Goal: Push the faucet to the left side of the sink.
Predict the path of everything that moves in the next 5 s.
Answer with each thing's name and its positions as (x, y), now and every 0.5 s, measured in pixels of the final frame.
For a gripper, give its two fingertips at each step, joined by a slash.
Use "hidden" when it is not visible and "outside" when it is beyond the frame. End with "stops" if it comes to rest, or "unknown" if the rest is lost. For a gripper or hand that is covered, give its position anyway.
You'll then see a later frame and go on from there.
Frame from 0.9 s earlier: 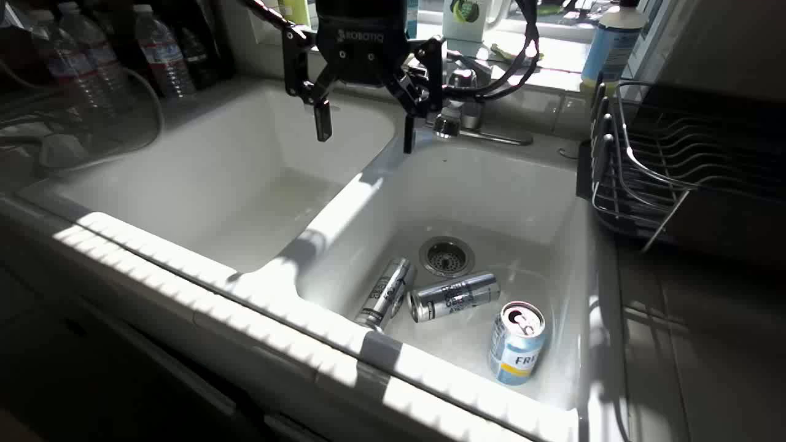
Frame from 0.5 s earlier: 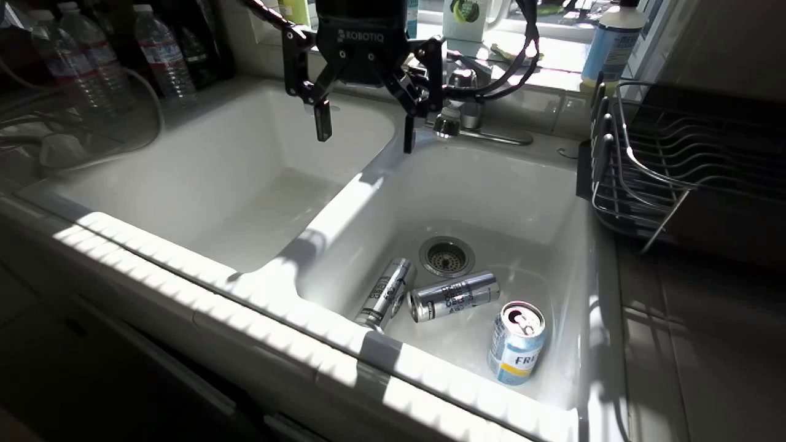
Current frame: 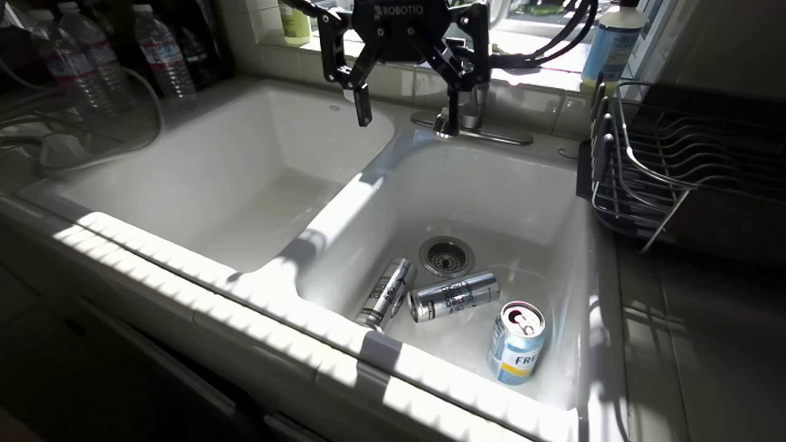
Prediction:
chrome faucet spout: (456, 102) (456, 102) (456, 102) (456, 102) (456, 102) (455, 102) (454, 102) (450, 101) (441, 99) (427, 92) (411, 82)
gripper: (451, 128)/(370, 125) (529, 63)/(439, 69) (524, 67)/(445, 68) (514, 72)/(443, 70) (498, 78)/(432, 73) (484, 87)/(420, 78) (470, 96)/(408, 83) (467, 96)/(405, 82) (452, 98)/(394, 84) (430, 101)/(378, 85) (404, 94)/(357, 78)

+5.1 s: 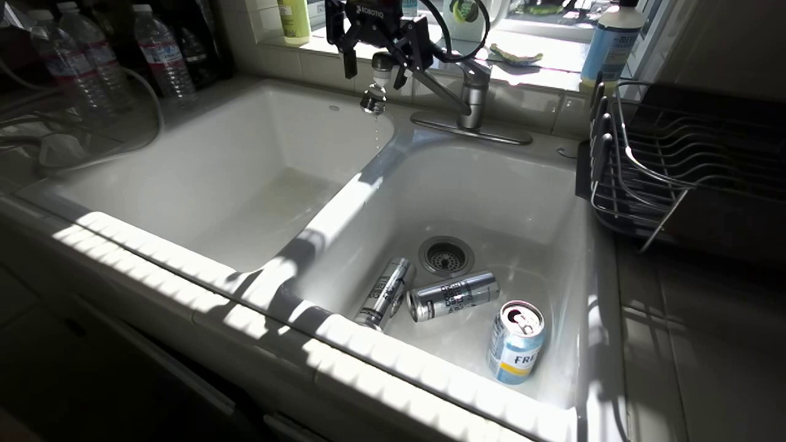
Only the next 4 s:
chrome faucet spout: (409, 81) (399, 73) (393, 69) stops
gripper: (401, 94)/(354, 78) (385, 88)/(341, 72) (375, 80)/(333, 65) (372, 76)/(331, 61) (359, 41)/(312, 28) outside outside outside outside

